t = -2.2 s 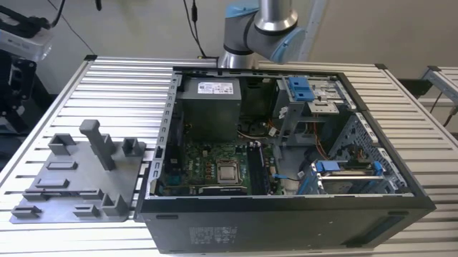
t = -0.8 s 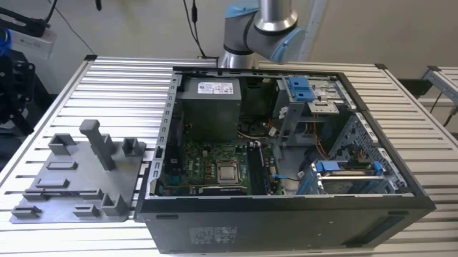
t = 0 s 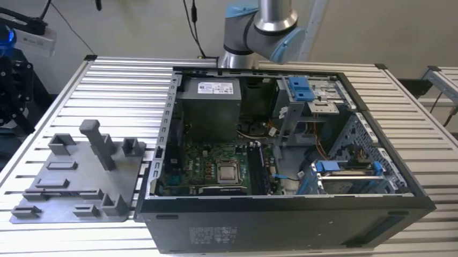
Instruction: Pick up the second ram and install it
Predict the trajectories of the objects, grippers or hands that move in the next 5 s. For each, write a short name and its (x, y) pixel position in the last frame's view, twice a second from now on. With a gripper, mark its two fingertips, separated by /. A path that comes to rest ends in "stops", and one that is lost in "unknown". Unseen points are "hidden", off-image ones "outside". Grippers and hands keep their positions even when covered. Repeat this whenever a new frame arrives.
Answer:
gripper: (26, 135)/(26, 135) (27, 134)/(26, 135) (26, 134)/(26, 134) (25, 133)/(25, 134) (24, 133)/(23, 134) (23, 133)/(23, 134) (24, 132)/(22, 135) (28, 127)/(18, 140) stops

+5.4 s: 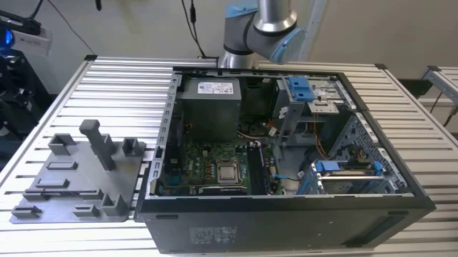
gripper: (30, 127)/(18, 142) (33, 127)/(21, 142) (33, 129)/(21, 145) (35, 132)/(24, 147) (36, 133)/(26, 149) (36, 133)/(26, 149) (37, 135)/(27, 150) (39, 137)/(29, 152) (41, 140)/(31, 155) (43, 142)/(34, 158) (46, 145)/(37, 160)

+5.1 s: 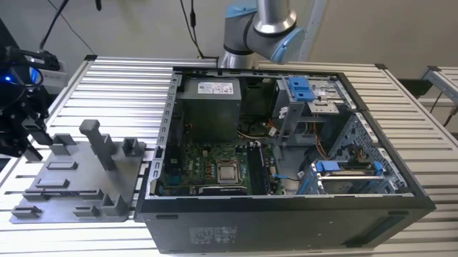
gripper: (47, 146)/(38, 161) (49, 148)/(40, 163) (51, 150)/(42, 165) (52, 153)/(45, 168) (54, 156)/(47, 171) (56, 159)/(49, 174) (58, 162)/(51, 177) (59, 165)/(52, 180) (60, 169)/(54, 184) (62, 172)/(56, 187) (63, 176)/(57, 190)

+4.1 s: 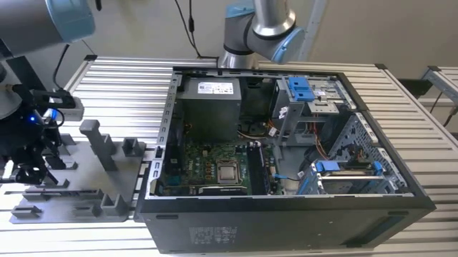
gripper: (61, 170)/(54, 184) (62, 173)/(56, 188) (64, 176)/(58, 191) (65, 179)/(59, 194) (66, 182)/(60, 196) (67, 184)/(61, 199) (67, 186)/(62, 201) (68, 187)/(63, 202) (68, 187)/(63, 202) (68, 189)/(64, 200) (67, 192)/(65, 197)

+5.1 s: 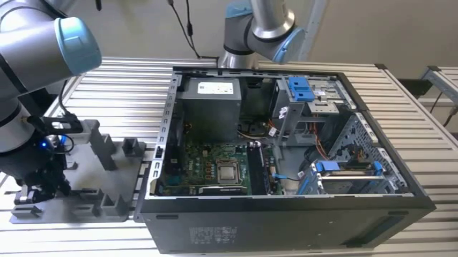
RAM stick: (62, 193) (62, 193) (62, 193) (62, 193) (62, 192) (62, 192) (60, 191) (59, 188) (58, 187) (57, 186) (55, 184)
gripper: (67, 192)/(65, 197) (67, 192)/(65, 197) (66, 194)/(65, 195) (66, 194)/(65, 196) (66, 194)/(65, 196) (66, 193)/(65, 195) (64, 191)/(63, 193) (63, 190)/(62, 192) (62, 189)/(61, 190) (60, 187)/(60, 189) (58, 185)/(58, 186)

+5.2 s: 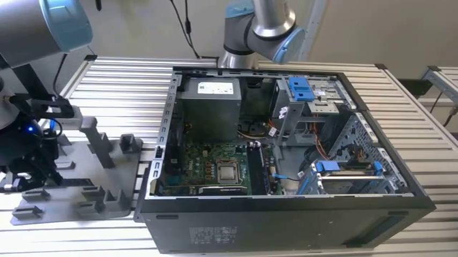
RAM stick: (54, 183) (53, 182) (52, 181) (51, 179) (49, 177) (48, 175) (46, 173) (44, 171) (43, 170) (41, 168) (39, 166)
gripper: (58, 184)/(57, 186) (57, 182)/(56, 184) (56, 182)/(55, 184) (55, 181)/(54, 183) (53, 178)/(52, 181) (50, 176)/(49, 178) (48, 174)/(47, 176) (47, 172)/(45, 175) (45, 171)/(44, 173) (43, 169)/(42, 171) (41, 167)/(40, 169)

